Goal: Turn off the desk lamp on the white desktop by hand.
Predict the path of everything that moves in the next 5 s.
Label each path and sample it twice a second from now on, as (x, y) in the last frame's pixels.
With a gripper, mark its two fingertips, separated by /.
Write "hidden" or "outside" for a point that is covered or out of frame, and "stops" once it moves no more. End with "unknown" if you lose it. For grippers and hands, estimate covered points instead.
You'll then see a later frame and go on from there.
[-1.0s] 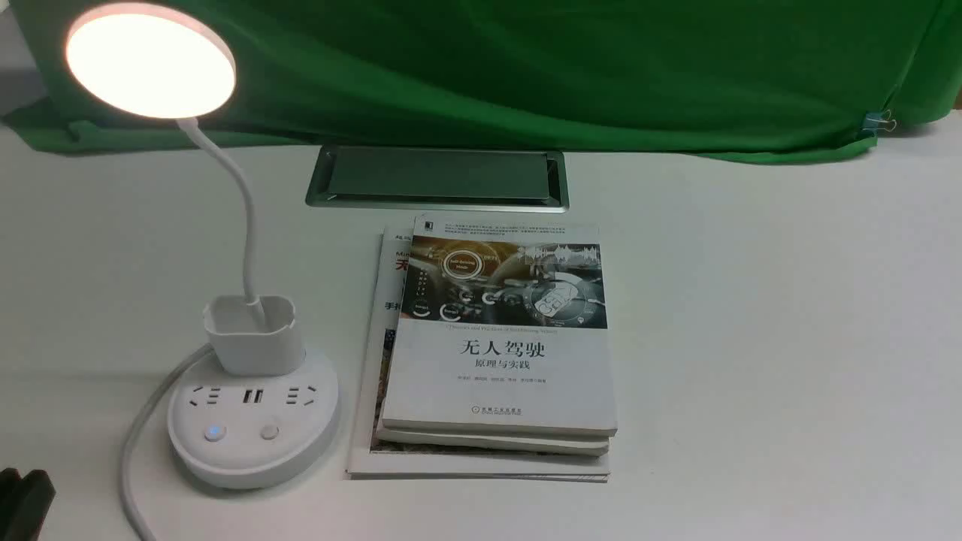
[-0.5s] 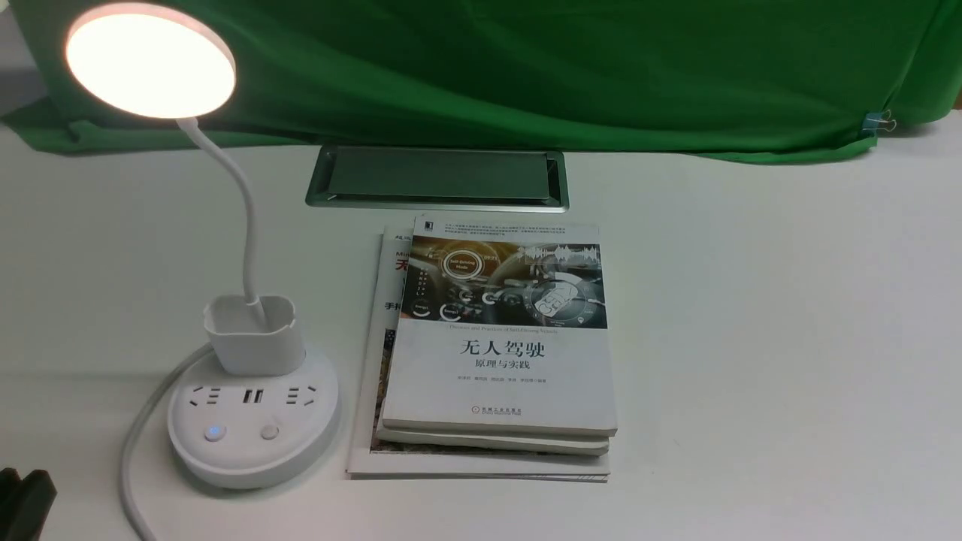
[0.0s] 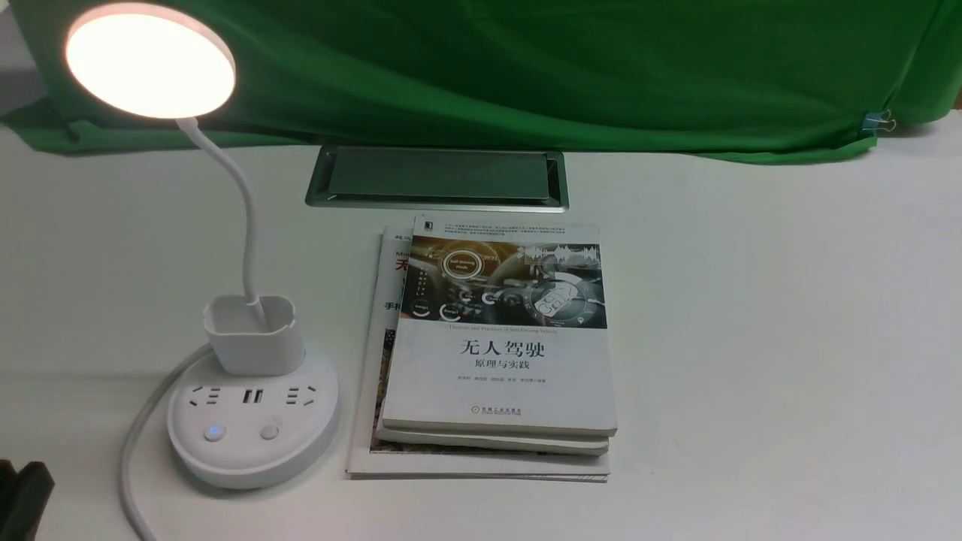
robot's left gripper: (19, 475)/(41, 478) outside outside (105, 357)/(130, 357) (241, 402)/(243, 402) (273, 418)/(274, 418) (294, 425)/(295, 425) (182, 286)/(182, 286) outside outside (10, 494)/(11, 494)

